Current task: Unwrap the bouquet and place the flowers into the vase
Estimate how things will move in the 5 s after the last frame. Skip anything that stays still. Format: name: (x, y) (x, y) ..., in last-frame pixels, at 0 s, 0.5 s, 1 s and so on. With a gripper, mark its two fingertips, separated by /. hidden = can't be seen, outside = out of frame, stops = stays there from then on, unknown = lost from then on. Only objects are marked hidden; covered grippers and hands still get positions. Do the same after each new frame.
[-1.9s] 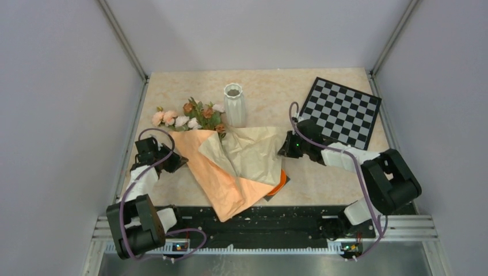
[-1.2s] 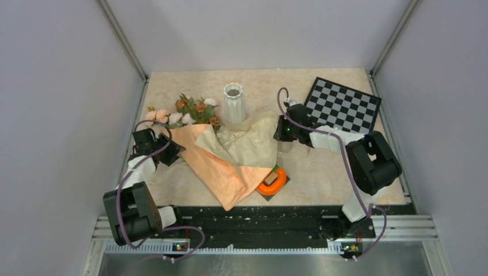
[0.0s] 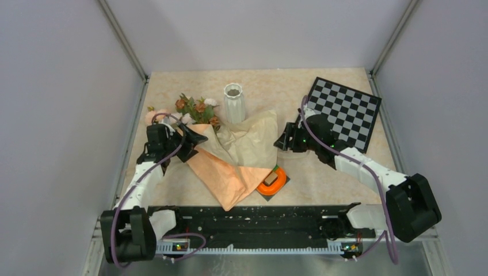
peach and cream wrapping paper: (230, 157) (231, 157) (230, 157) (225, 158) (219, 160) (216, 162) stops
robot's left gripper: (198, 150)/(207, 138) (205, 148)/(209, 143) (198, 147)/(198, 147) (175, 159)/(176, 159) (159, 170)/(159, 169) (143, 177)/(159, 159) (165, 166)/(178, 150) (177, 170)/(188, 154) (178, 167)/(190, 152) (171, 173)/(182, 155) (169, 175)/(181, 158)
robot's right gripper: (275, 143)/(286, 144) (272, 157)/(281, 159) (271, 157)/(281, 159) (268, 150)/(278, 149) (231, 177)/(238, 172) (208, 192)/(212, 188) (202, 200)/(207, 195) (205, 198)/(211, 190) (216, 190)/(224, 182) (219, 186)/(227, 177) (214, 177)/(222, 168)

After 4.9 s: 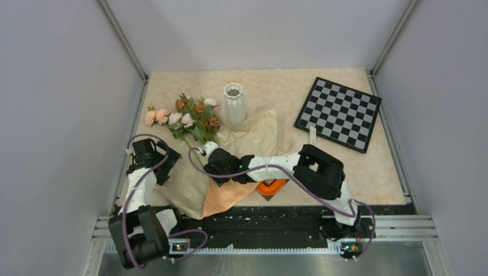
robot's left gripper: (169, 175)/(180, 157) (166, 166)/(178, 148) (179, 165)/(193, 150) (188, 168)/(201, 154) (189, 168)/(201, 154) (189, 168)/(202, 154) (193, 166)/(205, 154) (204, 174)/(215, 164) (214, 178)/(221, 173) (224, 180)/(227, 179) (235, 194)/(237, 194)
robot's right gripper: (215, 178)/(223, 170) (214, 176)/(222, 166) (229, 167)/(242, 158) (258, 164)/(272, 160) (262, 167)/(274, 165) (264, 167)/(270, 166) (265, 163)/(265, 163) (263, 150)/(264, 150) (262, 145)/(268, 144) (267, 143)/(275, 142) (256, 152)/(266, 148)

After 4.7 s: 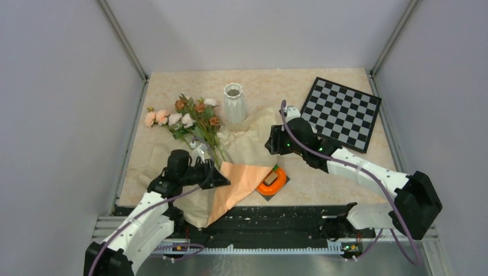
peach and cream wrapping paper: (208, 167) (208, 167) (207, 168) (209, 171) (211, 177) stops
robot's left gripper: (228, 183)/(230, 182) (237, 199)/(239, 200) (233, 195)/(243, 199) (229, 177)/(242, 181) (219, 174)/(236, 172) (210, 168)/(226, 161) (199, 163)/(215, 153) (194, 164)/(209, 152) (180, 159)/(194, 146) (176, 150)/(189, 140) (182, 148)/(191, 140)
robot's right gripper: (266, 144)/(275, 143) (243, 160)/(253, 155) (239, 179)/(247, 173) (250, 203)/(257, 196) (267, 222)/(274, 216) (267, 218)/(274, 211) (256, 212)/(264, 204) (267, 221)/(274, 214) (258, 201)/(266, 194) (267, 164)/(278, 160) (274, 159)/(285, 155)

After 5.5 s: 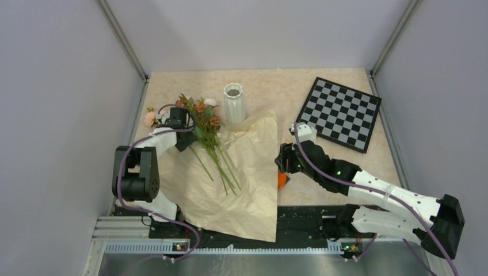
peach rose stem: (176, 139) (175, 139) (172, 139) (169, 141) (166, 142) (170, 152) (170, 152) (170, 152) (170, 152) (170, 146) (176, 126)
robot's left gripper: (185, 147)/(191, 143) (184, 147)/(187, 144) (183, 145)/(184, 144) (176, 139)/(176, 139) (171, 142)/(171, 142) (183, 159)/(183, 159) (177, 158)/(182, 154) (178, 159)/(182, 155) (179, 156)/(180, 155) (171, 147)/(171, 147) (184, 130)/(184, 130)

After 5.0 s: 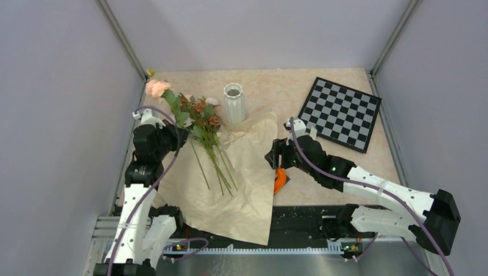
peach rose stem: (177, 124) (224, 114) (239, 109) (242, 109) (246, 108) (252, 101) (255, 60) (247, 18) (243, 16) (239, 39) (236, 55)
robot's left gripper: (188, 130)/(188, 130) (234, 135)/(234, 135) (244, 134)/(244, 134) (247, 135)/(247, 135) (247, 136)/(247, 136) (240, 133)/(247, 139) (189, 121)/(208, 119) (157, 133)/(179, 125) stops
robot's right gripper: (266, 155)/(279, 151) (242, 129)/(252, 122) (237, 131)/(241, 124) (236, 130)/(238, 126) (237, 126)/(237, 125) (240, 122)/(240, 121) (248, 81)/(249, 80) (234, 36)/(236, 35) (234, 34)/(236, 33) (231, 48)/(232, 47) (228, 65)/(229, 64)

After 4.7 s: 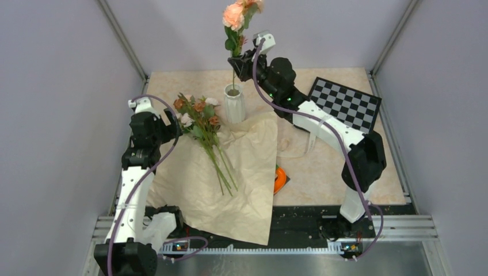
peach rose stem: (237, 50) (235, 59) (234, 63) (232, 66) stops
robot's left gripper: (156, 133)/(178, 125) (155, 133)/(177, 125) (155, 133)/(177, 125) (155, 133)/(177, 125) (155, 133)/(177, 125) (157, 134)/(179, 126) (170, 142)/(190, 135) (205, 161)/(219, 154) (208, 155)/(217, 150) (210, 152)/(218, 148) (210, 151)/(217, 148)
robot's right gripper: (229, 58)/(231, 58) (227, 71)/(228, 71) (228, 77)/(229, 76) (227, 81)/(232, 79) (226, 85)/(235, 81) (227, 89)/(239, 83) (245, 89)/(258, 83) (268, 117)/(281, 114) (273, 125)/(285, 123) stops

